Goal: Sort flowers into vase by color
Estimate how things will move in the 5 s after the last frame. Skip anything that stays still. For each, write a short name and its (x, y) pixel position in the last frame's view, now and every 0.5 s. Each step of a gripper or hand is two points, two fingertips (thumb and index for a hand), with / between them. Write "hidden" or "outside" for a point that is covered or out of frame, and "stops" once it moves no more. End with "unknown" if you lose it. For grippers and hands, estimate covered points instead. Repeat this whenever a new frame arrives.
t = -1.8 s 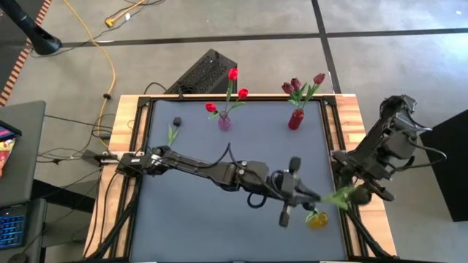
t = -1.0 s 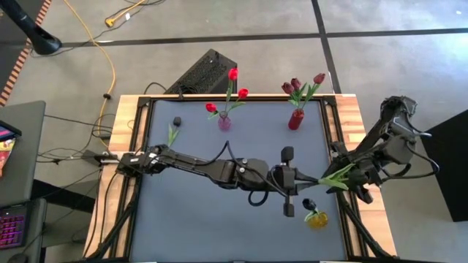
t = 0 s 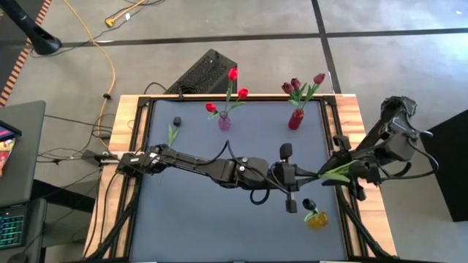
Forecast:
black tulip: (338, 173) (338, 173) (342, 167) (347, 165) (354, 193) (352, 197) (350, 200) (348, 204) (345, 204) (335, 207) (321, 211)
robot's left gripper: (319, 176)/(319, 176) (319, 175)/(319, 175) (302, 164)/(304, 177) (285, 170)/(286, 182) (277, 177)/(277, 182) (262, 168)/(263, 168) (251, 172)/(251, 172) (250, 173)/(250, 173) (250, 176)/(250, 176) (250, 178)/(250, 178) (245, 181)/(245, 181)
robot's right gripper: (323, 185)/(319, 173) (320, 179)/(320, 177) (325, 173)/(324, 171) (339, 178)/(338, 177) (346, 207)/(345, 206) (352, 211)/(351, 210) (344, 211)/(343, 209) (341, 208)/(340, 206) (339, 207)/(339, 205) (341, 212)/(337, 205) (343, 215)/(335, 202)

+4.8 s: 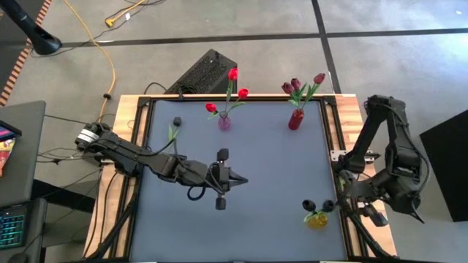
black tulip: (322, 210) (319, 211) (315, 212) stops
black tulip: (173, 136) (173, 136) (173, 136) (173, 136) hidden hidden hidden (181, 119) (201, 142) (221, 164) (255, 169)
robot's left gripper: (248, 181)/(248, 181) (232, 167)/(232, 167) (198, 146)/(198, 146) (169, 151)/(174, 155) (166, 151)/(173, 155) (167, 151)/(171, 153) (169, 147)/(169, 147) (182, 128)/(182, 128) (206, 131)/(206, 131) (225, 168)/(225, 168) (260, 185)/(260, 185)
robot's right gripper: (343, 217)/(336, 205) (343, 208)/(336, 196) (342, 190)/(335, 180) (338, 182)/(331, 172) (339, 183)/(332, 173) (339, 183)/(332, 173) (339, 183)/(332, 173) (338, 183)/(331, 173) (337, 184)/(330, 174) (338, 185)/(330, 175) (336, 178)/(327, 166)

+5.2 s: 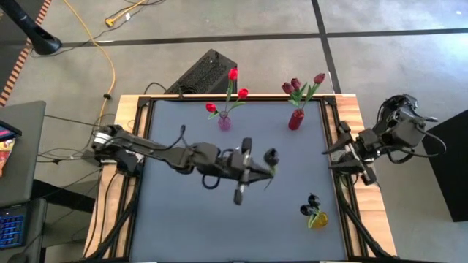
black tulip: (272, 167) (295, 146) (296, 143) (298, 145) (305, 146) (314, 145) (323, 144) (335, 183) (340, 207) (335, 215) (331, 223)
robot's left gripper: (273, 176)/(273, 176) (296, 158)/(296, 158) (300, 153)/(300, 154) (299, 156)/(299, 156) (299, 156)/(299, 156) (297, 153)/(297, 157) (281, 158)/(281, 167) (277, 171)/(277, 180) stops
robot's right gripper: (328, 169)/(321, 155) (314, 166)/(310, 152) (303, 165)/(300, 151) (295, 167)/(292, 154) (294, 163)/(292, 157) (299, 157)/(299, 156) (321, 163)/(321, 162) (338, 202)/(338, 201) (336, 211)/(335, 210) (332, 216)/(331, 216) (330, 221)/(329, 220)

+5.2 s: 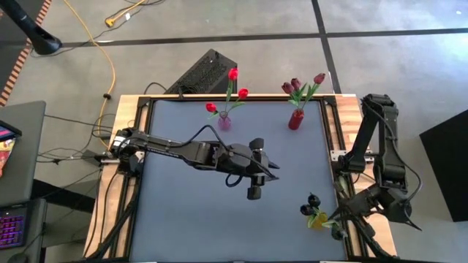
black tulip: (331, 226) (321, 235) stops
human hand: outside outside outside outside outside outside outside (191, 6)/(187, 8) (245, 20)/(241, 23) (313, 37)/(308, 41) (381, 55)/(376, 59)
robot's left gripper: (278, 169)/(278, 178) (279, 169)/(279, 178) (275, 168)/(275, 177) (269, 163)/(268, 172) (228, 152)/(227, 160) (190, 149)/(189, 157) (179, 153)/(178, 161) (184, 157)/(183, 164) (184, 152)/(183, 159) stops
robot's right gripper: (331, 223)/(329, 220) (331, 222)/(329, 219) (338, 218)/(332, 209) (317, 182)/(316, 172) (294, 155)/(294, 154) (281, 154)/(281, 153) (281, 155)/(281, 155) (285, 155)/(285, 155) stops

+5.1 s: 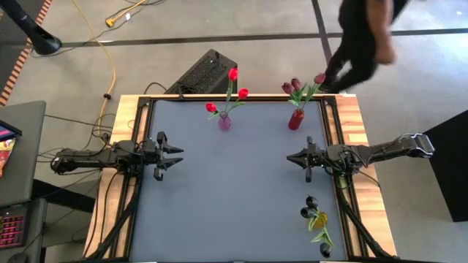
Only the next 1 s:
human hand: (395, 58)/(389, 63) (409, 36)/(404, 41) (424, 13)/(420, 18)

